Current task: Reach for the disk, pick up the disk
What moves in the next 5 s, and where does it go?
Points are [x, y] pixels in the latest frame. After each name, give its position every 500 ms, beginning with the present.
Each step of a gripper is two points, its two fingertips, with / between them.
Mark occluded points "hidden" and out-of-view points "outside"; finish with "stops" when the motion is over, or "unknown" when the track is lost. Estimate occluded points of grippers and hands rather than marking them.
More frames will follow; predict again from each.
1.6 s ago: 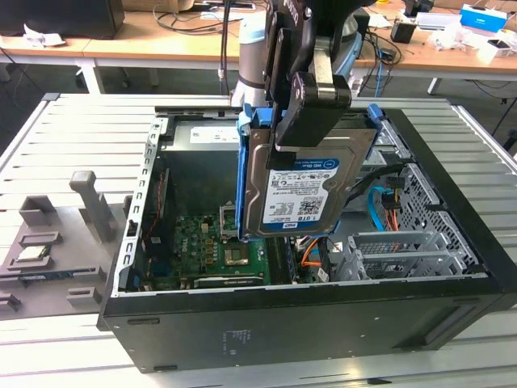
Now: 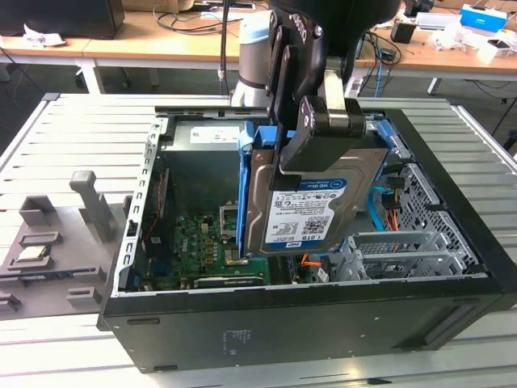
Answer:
hard disk in blue caddy: [305, 194] [307, 200] [308, 206] [313, 211] [321, 215] [329, 218] [348, 218] [378, 218] [422, 217] [433, 214] [439, 212]
black robot gripper: [284, 186]/[284, 175] [286, 193]/[286, 182] [287, 200]/[287, 188] [291, 205]/[291, 194] [300, 208]/[299, 197] [309, 211]/[308, 200] [328, 211]/[325, 200] [363, 210]/[359, 199] [417, 208]/[411, 198] [430, 205]/[424, 195] [436, 202]/[430, 192]

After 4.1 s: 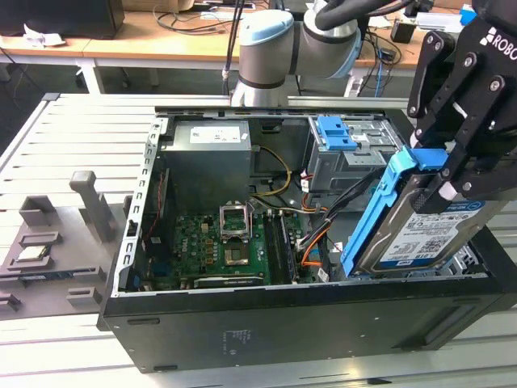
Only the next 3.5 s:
hard disk in blue caddy: [431, 217] [433, 214] [440, 211] [449, 208] [450, 199] [450, 194] [448, 192] [447, 189]
black robot gripper: [427, 208]/[422, 197] [430, 205]/[425, 194] [438, 202]/[432, 191] [447, 197]/[441, 187] [450, 187]/[444, 177] [450, 182]/[444, 172] [448, 180]/[441, 170] [445, 177]/[439, 167]

